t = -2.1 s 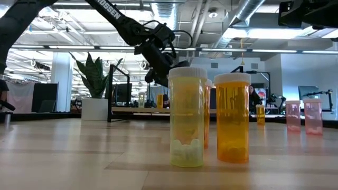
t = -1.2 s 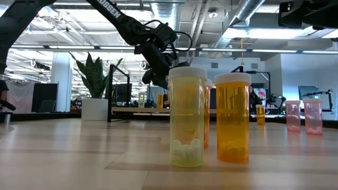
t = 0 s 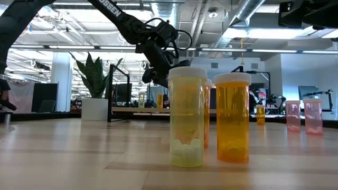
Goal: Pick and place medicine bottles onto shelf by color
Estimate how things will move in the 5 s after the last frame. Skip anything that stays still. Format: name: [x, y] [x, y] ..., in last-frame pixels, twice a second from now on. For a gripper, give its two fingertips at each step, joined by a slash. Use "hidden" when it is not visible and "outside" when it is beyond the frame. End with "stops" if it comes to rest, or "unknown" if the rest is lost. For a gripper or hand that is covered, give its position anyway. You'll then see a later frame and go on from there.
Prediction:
robot's left gripper: [171, 88]/[181, 86] [173, 92]/[183, 90] [172, 92]/[182, 90] [173, 94]/[183, 92] [174, 89]/[184, 87] [176, 74]/[186, 73] [145, 51]/[155, 51] [47, 29]/[66, 23] outside outside outside

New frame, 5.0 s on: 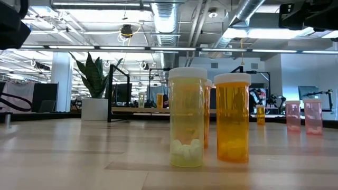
orange pill bottle with white cap: hidden hidden hidden hidden hidden [79, 110] [102, 111] [112, 111] stops
robot's left gripper: outside outside outside outside outside [63, 109]/[76, 109] [105, 109]/[114, 110] [111, 110]/[120, 109] [110, 110]/[121, 109] [110, 102]/[121, 101] [115, 81]/[126, 80]

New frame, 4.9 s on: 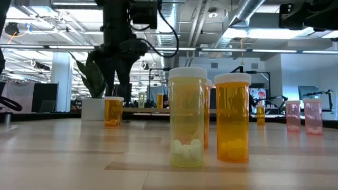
robot's left gripper: [112, 86]/[123, 86] [138, 66]/[147, 61] [175, 35]/[179, 23] [181, 28]/[186, 16] [185, 30]/[184, 13] [178, 24]/outside [199, 44]/[197, 20] [205, 86]/[210, 76] [208, 99]/[216, 94] [206, 100]/[215, 97] [187, 109]/[200, 108]

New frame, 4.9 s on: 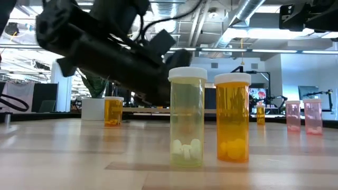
robot's left gripper: [192, 106]/[204, 105] [171, 119]/[183, 118] [167, 116]/[180, 116] [167, 105]/[183, 103] [172, 74]/[187, 69] [187, 17]/outside [171, 14]/outside outside [180, 13]/outside outside outside

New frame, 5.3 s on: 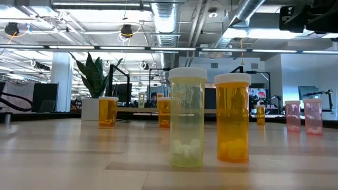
robot's left gripper: outside outside outside outside outside outside [1, 100]/outside outside outside outside outside

